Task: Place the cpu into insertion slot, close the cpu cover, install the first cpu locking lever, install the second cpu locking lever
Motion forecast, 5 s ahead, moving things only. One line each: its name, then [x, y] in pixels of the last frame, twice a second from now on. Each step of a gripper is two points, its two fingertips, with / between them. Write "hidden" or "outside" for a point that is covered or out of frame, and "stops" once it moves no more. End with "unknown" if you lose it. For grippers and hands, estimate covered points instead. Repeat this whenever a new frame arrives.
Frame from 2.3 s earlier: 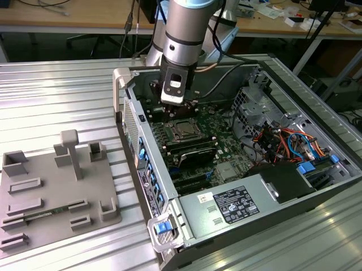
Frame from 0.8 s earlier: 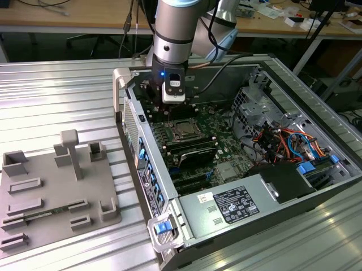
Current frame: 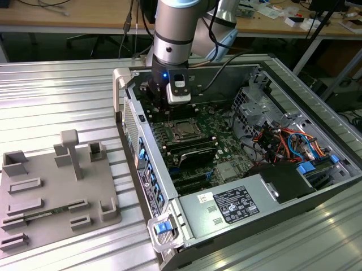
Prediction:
first metal cpu locking lever: [169, 113] [169, 113] [169, 113] [169, 113] [170, 113] [171, 113] [173, 113] [175, 114] [176, 114] [178, 115] [179, 115]
gripper: [161, 118]/[161, 118] [161, 118]/[161, 118] [161, 116]/[160, 116] [161, 116]/[161, 116] [162, 115]/[162, 115] [166, 114]/[166, 114] [169, 114]/[168, 114] [169, 114]/[169, 114] [170, 114]/[170, 114] [174, 114]/[174, 114] [179, 113]/[178, 113]

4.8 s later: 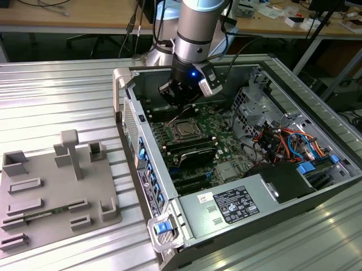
gripper: [177, 114]/[177, 114] [181, 113]/[181, 113] [185, 113]/[185, 113] [187, 113]/[187, 113] [187, 114]/[187, 114] [186, 116]/[186, 116] stops

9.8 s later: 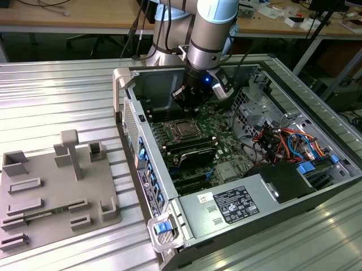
gripper: [188, 116]/[187, 116] [188, 116]/[187, 116] [188, 116]/[187, 116] [188, 117]/[188, 117] [190, 120]/[190, 120] [192, 120]/[192, 120] [193, 118]/[193, 118] [194, 117]/[194, 118] [195, 120]/[195, 120] [197, 123]/[197, 123] [198, 125]/[198, 125]

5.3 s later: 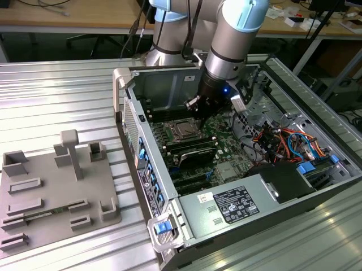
gripper: [199, 126]/[199, 126] [201, 129]/[200, 129] [202, 131]/[202, 131] [201, 133]/[201, 133] [198, 134]/[198, 134] [197, 135]/[196, 135] [195, 135]/[194, 136] [194, 133]/[194, 133] [194, 132]/[194, 132] [190, 133]/[190, 133] [184, 136]/[184, 136]

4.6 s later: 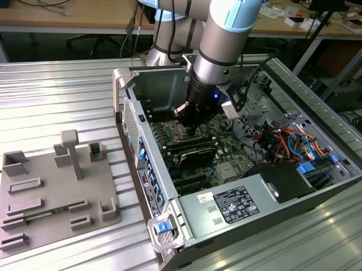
gripper: [189, 134]/[189, 134] [184, 137]/[184, 137] [183, 139]/[182, 139] [181, 140]/[180, 140] [179, 141]/[179, 141] [178, 140]/[178, 140] stops

